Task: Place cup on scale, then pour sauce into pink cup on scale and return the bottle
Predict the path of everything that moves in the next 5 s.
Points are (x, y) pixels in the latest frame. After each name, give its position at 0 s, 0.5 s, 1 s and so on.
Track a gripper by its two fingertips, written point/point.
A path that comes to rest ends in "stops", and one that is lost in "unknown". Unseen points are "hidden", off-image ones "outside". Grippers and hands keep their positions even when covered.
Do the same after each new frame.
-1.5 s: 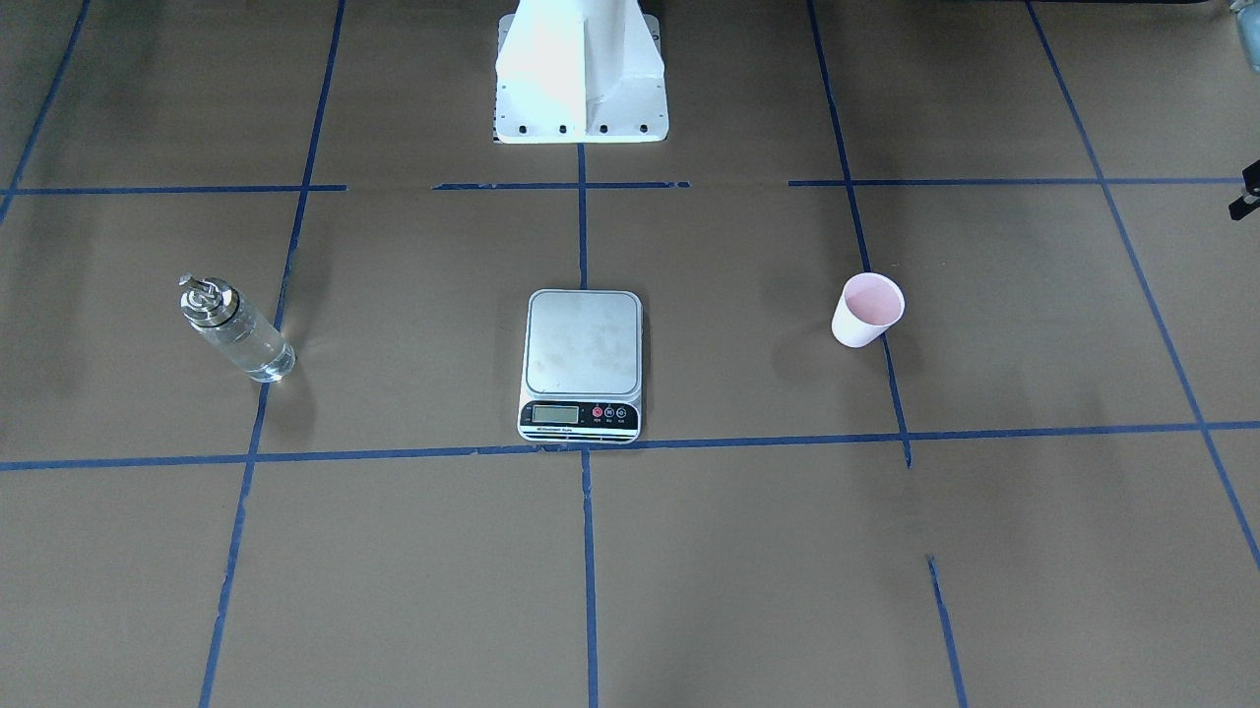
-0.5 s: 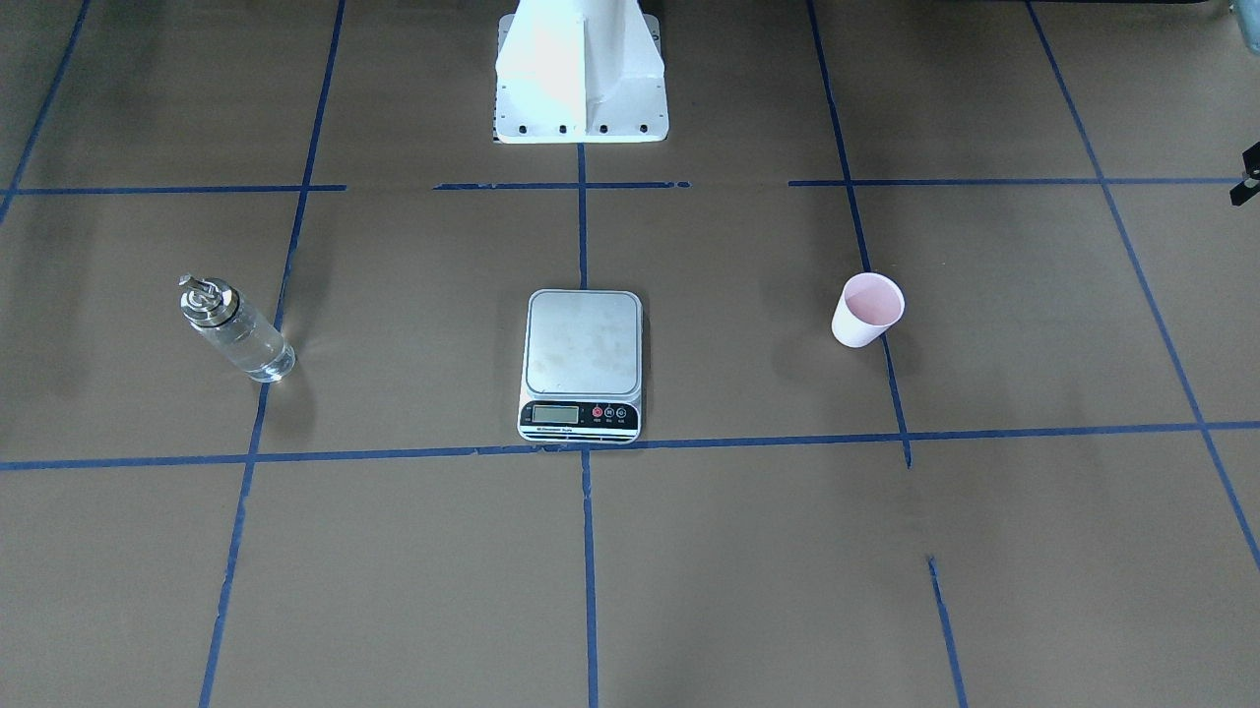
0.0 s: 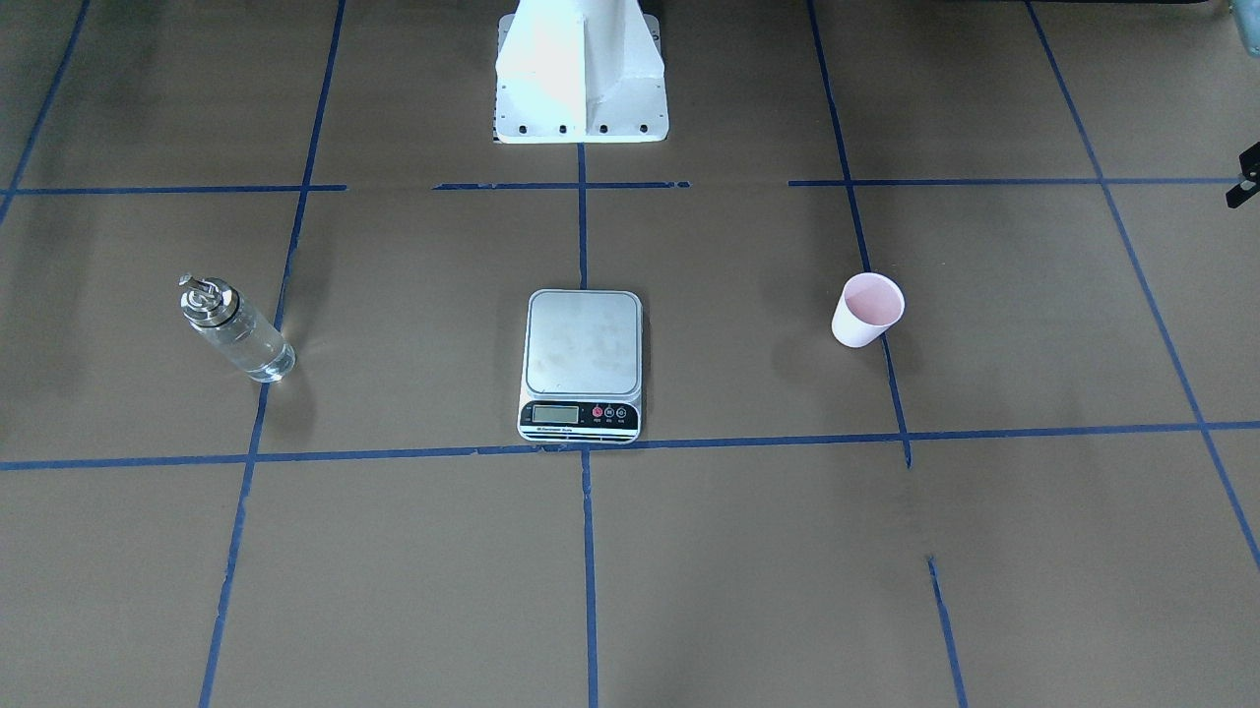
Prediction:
pink cup: (866, 311) (866, 311) (866, 311) (866, 311) (865, 307) (864, 300) (833, 297) (738, 304) (643, 312) (579, 318) (579, 321)
robot's left gripper: outside/(1234, 203) (1226, 236)/(1157, 210) (1058, 269)/(993, 249) (946, 293)/(882, 283) (923, 300)/(864, 294) (904, 303)/(875, 301) (865, 290)/(863, 290) (694, 262)/(692, 262) (621, 298)/(619, 298) (612, 313)/(610, 313) (616, 314)/(607, 315)

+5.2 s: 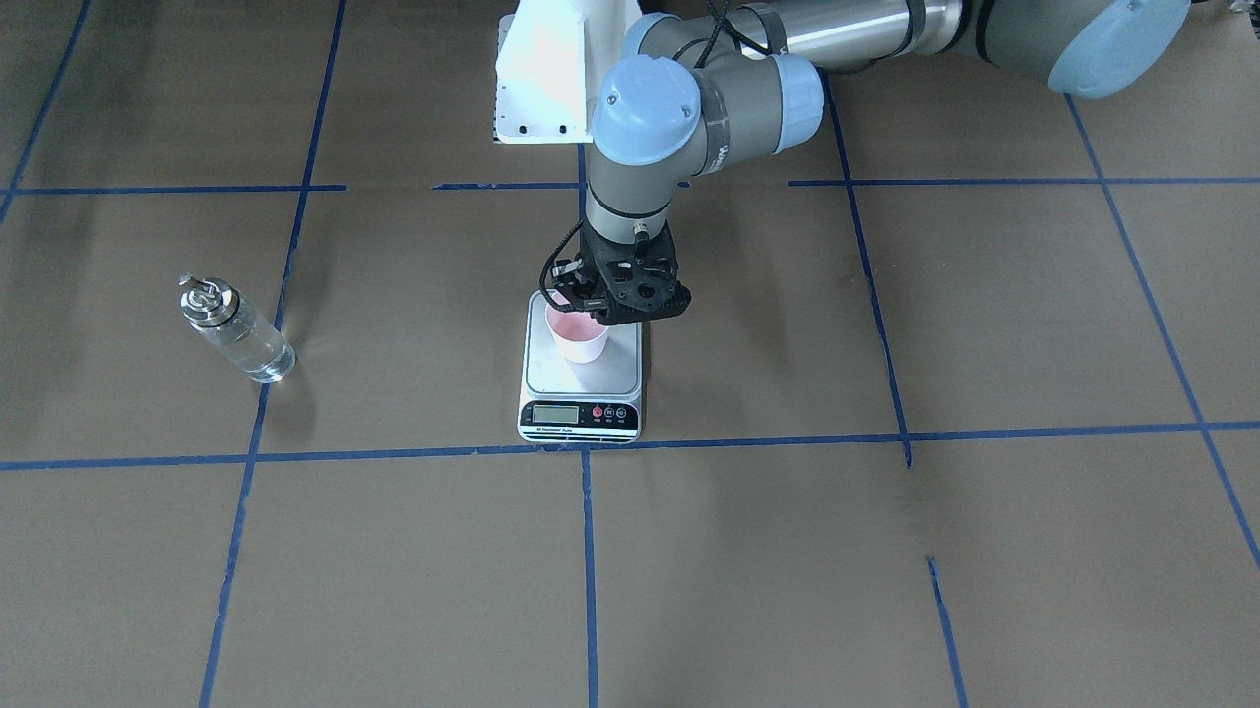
robot's left gripper: (623, 308)/(599, 311) (686, 239)/(653, 239) (741, 258)/(709, 259) (770, 278)/(736, 279) (783, 302)/(745, 302) (801, 320)/(760, 318) (900, 346)/(856, 340) (1076, 341)/(1027, 333) (1142, 325)/(1092, 316) stops
robot's right gripper: outside outside (115, 286)/(49, 322) (239, 257)/(185, 292) (297, 267)/(237, 295) (296, 284)/(228, 303) (281, 293)/(207, 305) (272, 297)/(202, 307) (275, 304)/(204, 313) (290, 322)/(218, 329) (297, 327)/(226, 335)

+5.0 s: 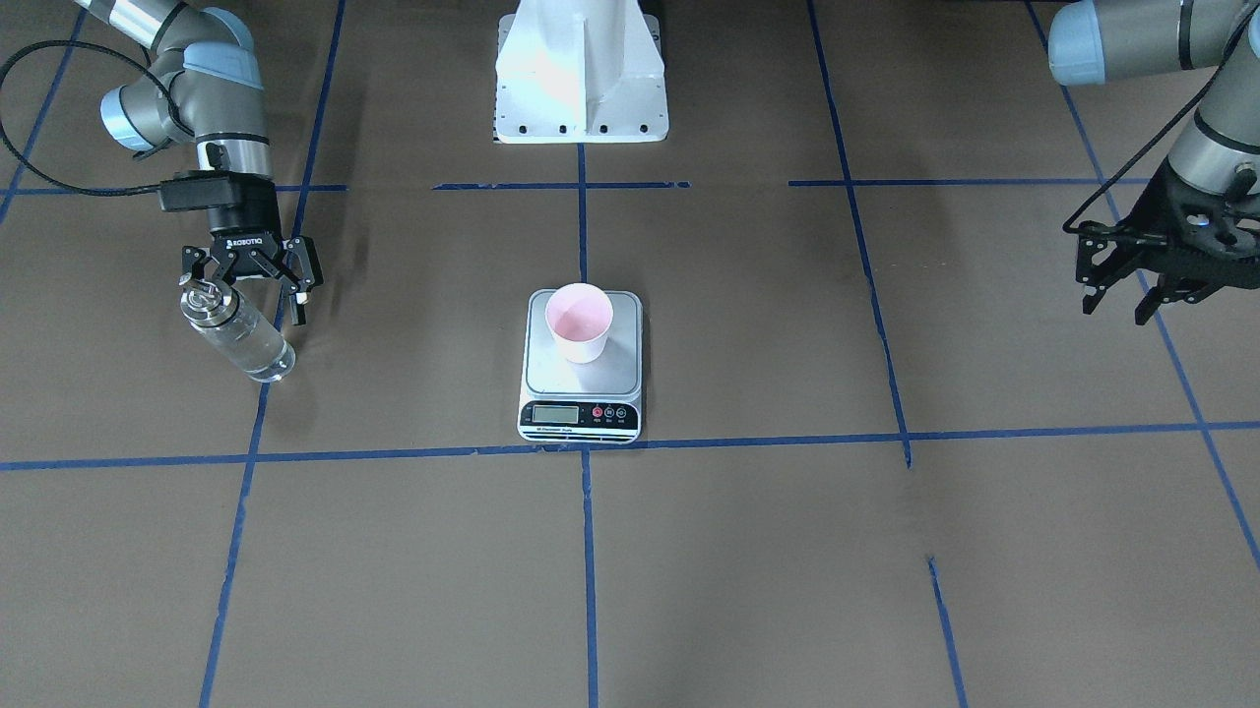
clear glass bottle with metal spout: (238, 330) (238, 330) (238, 330) (238, 330) (234, 330) (283, 318) (335, 305) (389, 298) (436, 293) (445, 289) (453, 286)
robot's right gripper: (298, 328)/(226, 335) (284, 340)/(210, 345) (285, 348)/(211, 353) (284, 355)/(211, 360) (271, 365)/(218, 368) (288, 351)/(231, 356) (370, 344)/(311, 346) (431, 339)/(373, 334) (451, 332)/(395, 326) (455, 325)/(404, 316) (447, 321)/(404, 310)

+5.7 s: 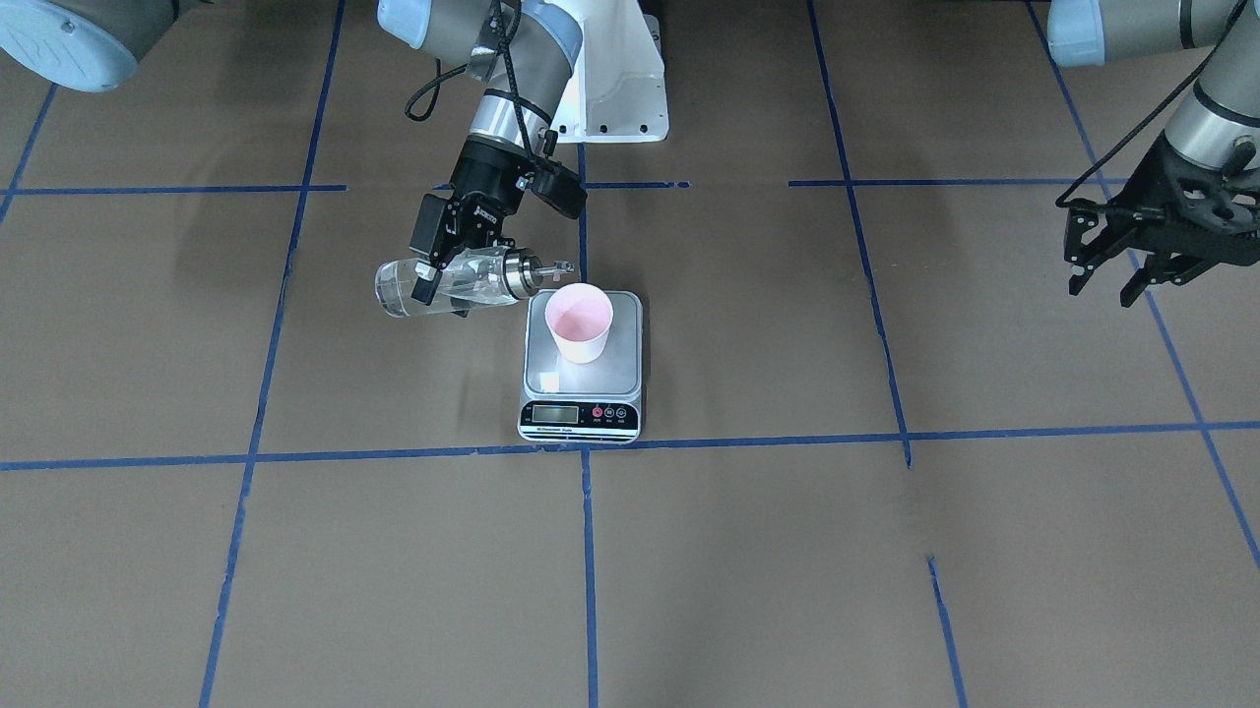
clear glass bottle with metal spout: (463, 283) (460, 292) (458, 301) (454, 305) (450, 305) (447, 304) (447, 303) (448, 302) (443, 300) (445, 300) (427, 299)
robot's right gripper: (455, 315)/(423, 304) (452, 324)/(424, 313) (443, 335)/(421, 323) (436, 338)/(422, 323) (422, 337)/(415, 322) (417, 337)/(415, 322) (417, 336)/(421, 322) (418, 335)/(423, 321) (420, 332)/(413, 314) (428, 340)/(400, 321) (461, 336)/(417, 323)

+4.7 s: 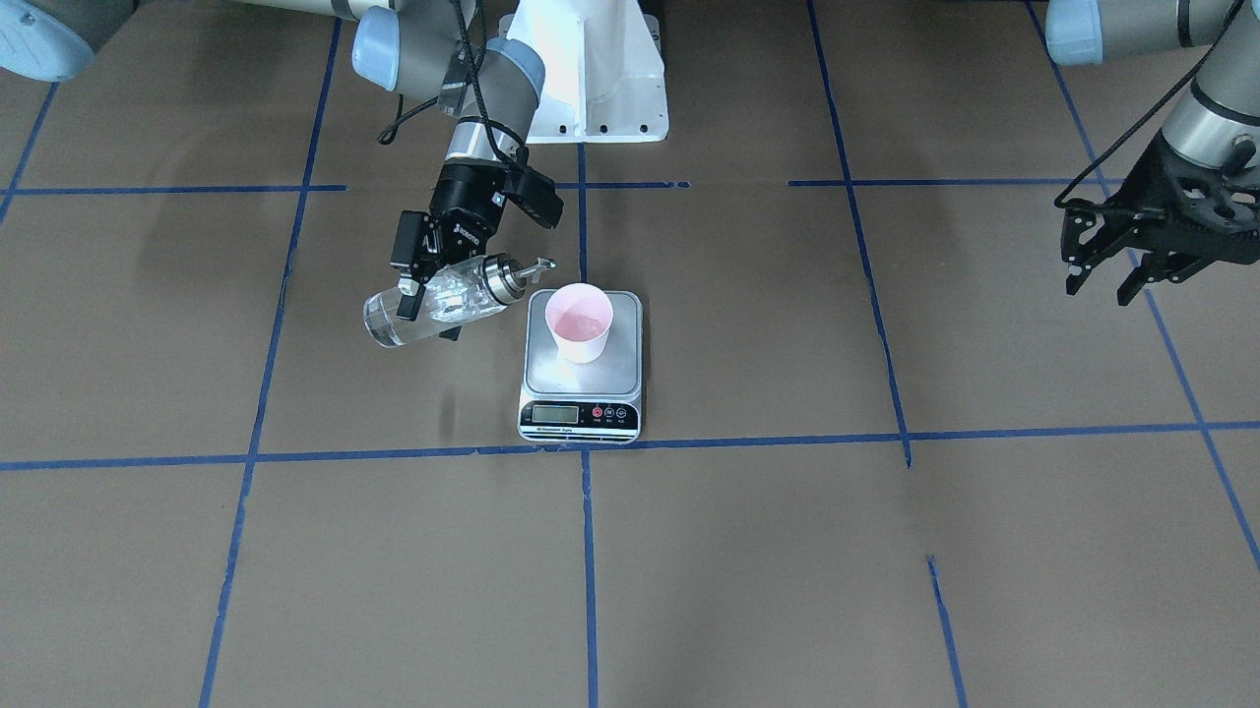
clear glass bottle with metal spout: (449, 301) (406, 297) (364, 294) (293, 294) (216, 295) (244, 307) (254, 308) stops
robot's right gripper: (446, 339)/(408, 321) (469, 332)/(419, 326) (405, 331)/(349, 333) (311, 328)/(256, 333) (251, 330)/(199, 334) (286, 343)/(234, 345) (284, 347)/(231, 348) (288, 345)/(235, 347) (296, 342)/(245, 344) (309, 332)/(236, 335) (303, 313)/(229, 318)

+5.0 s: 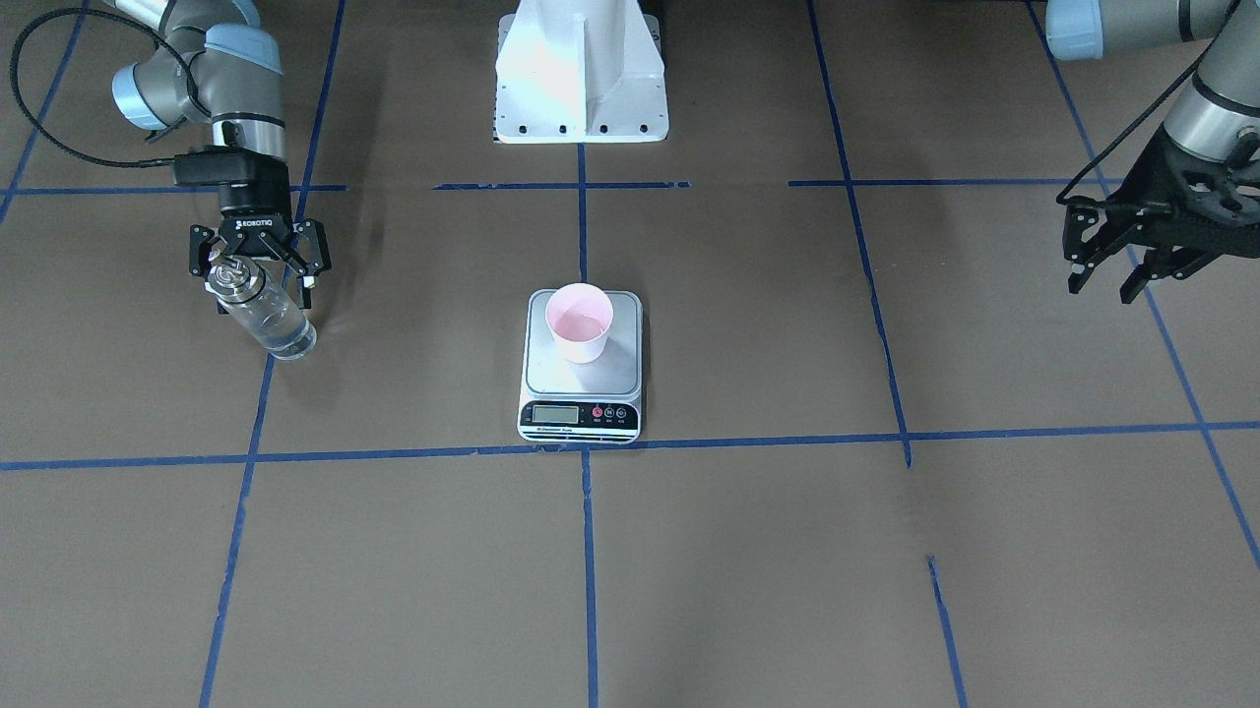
robot's left gripper: (1123, 297)/(1074, 288) (1124, 298)/(1075, 289) (1124, 300)/(1074, 290) (1125, 306)/(1075, 297) (1148, 317)/(1098, 307) (1234, 332)/(1189, 321) outside outside outside outside outside
robot's right gripper: (303, 312)/(230, 317) (301, 283)/(231, 290) (274, 250)/(206, 262) (204, 245)/(133, 259) (29, 268)/outside outside outside outside outside outside outside

